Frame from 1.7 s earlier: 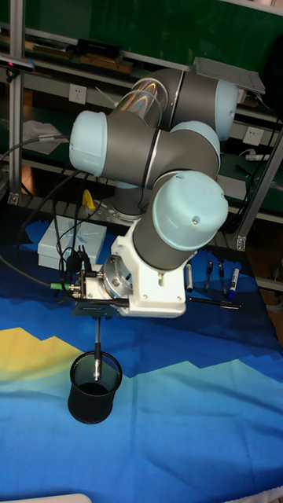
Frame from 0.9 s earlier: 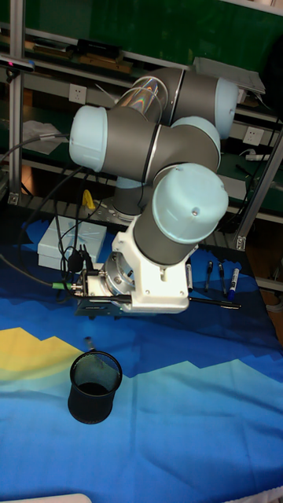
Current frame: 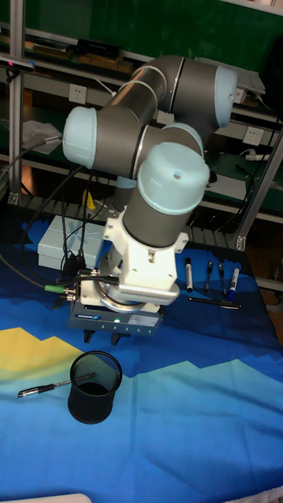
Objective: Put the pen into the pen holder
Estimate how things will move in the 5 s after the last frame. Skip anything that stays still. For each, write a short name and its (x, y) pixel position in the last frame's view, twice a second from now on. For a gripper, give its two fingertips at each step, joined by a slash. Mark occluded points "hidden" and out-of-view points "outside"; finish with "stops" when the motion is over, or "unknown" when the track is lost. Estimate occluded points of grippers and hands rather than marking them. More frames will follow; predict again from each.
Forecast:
black mesh pen holder: (95, 387) (95, 387) (95, 387) (95, 387) (95, 387) (101, 389) (115, 391) (117, 391) (119, 391) stops
robot gripper: (87, 342)/(114, 344) (79, 346)/(100, 348) (72, 350)/(86, 352) (65, 357)/(74, 359) (59, 367)/(67, 370) (62, 378)/(69, 380) (72, 389)/(80, 390) (73, 384)/(81, 385) (73, 380)/(81, 381) (72, 381)/(85, 378) (70, 381)/(88, 374)

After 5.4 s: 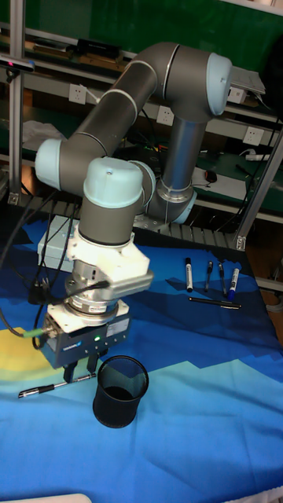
black mesh pen holder: (120, 392) (122, 394) (124, 396) (125, 397) stops
robot gripper: (68, 382)/(91, 372) (75, 381)/(99, 371) (82, 381)/(107, 371) (78, 364)/(90, 362) (74, 364)/(80, 363) (72, 375)/(80, 371) (72, 389)/(85, 379) (73, 398)/(90, 383) (75, 389)/(97, 372) (76, 381)/(103, 363) (82, 385)/(99, 366)

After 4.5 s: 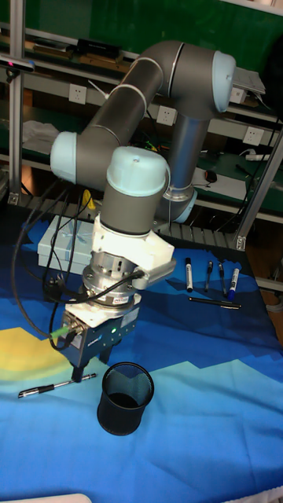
robot gripper: (76, 381)/(103, 363) (82, 385)/(99, 366) (87, 388)/(95, 368) (85, 380)/(91, 362) (83, 369)/(88, 353) (80, 359)/(84, 344) (75, 351)/(81, 339) (73, 354)/(81, 342) (62, 358)/(70, 345) (49, 362)/(57, 348) (42, 380)/(48, 364)

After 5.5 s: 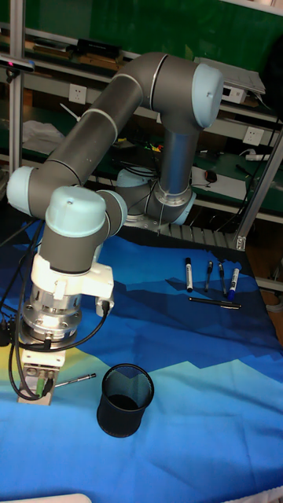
robot gripper: (36, 402)/(41, 383) (41, 403)/(44, 384) (42, 402)/(45, 383) (41, 400)/(43, 381) (40, 398)/(42, 380) (39, 404)/(42, 385) (38, 410)/(41, 390) (38, 412)/(40, 391) (37, 407)/(40, 387) (37, 403)/(41, 383) (38, 396)/(43, 379)

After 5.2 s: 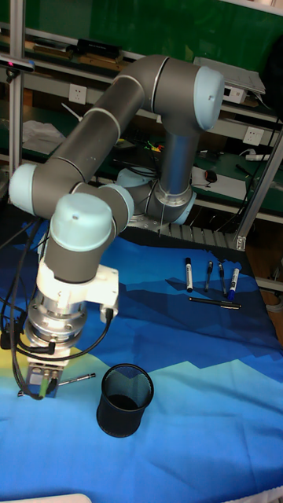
robot gripper: (39, 394)/(43, 377) (35, 394)/(40, 376) (37, 400)/(41, 381) (38, 406)/(41, 387) (37, 411)/(40, 391) (36, 414)/(39, 393) (36, 407)/(40, 388) (37, 401)/(40, 382) (37, 399)/(40, 381) (36, 401)/(40, 382) (36, 402)/(39, 384)

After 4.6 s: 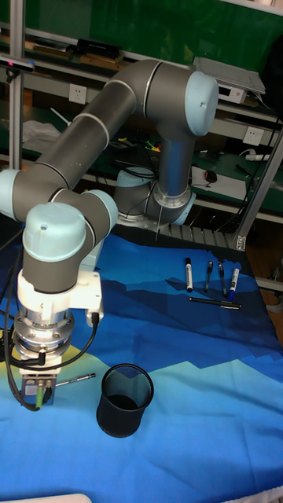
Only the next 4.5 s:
clear pen with black grip: (56, 385) (56, 385) (58, 388) (58, 385) (58, 380) (58, 374) (60, 363) (60, 355) (58, 357) (55, 359)
robot gripper: (36, 401)/(40, 383) (35, 402)/(39, 384) (34, 396)/(36, 387) (32, 389)/(34, 383) (30, 382)/(32, 376) (29, 376)/(31, 369) (30, 363)/(32, 357) (30, 354)/(33, 347) (27, 356)/(30, 349) (24, 358)/(27, 351)

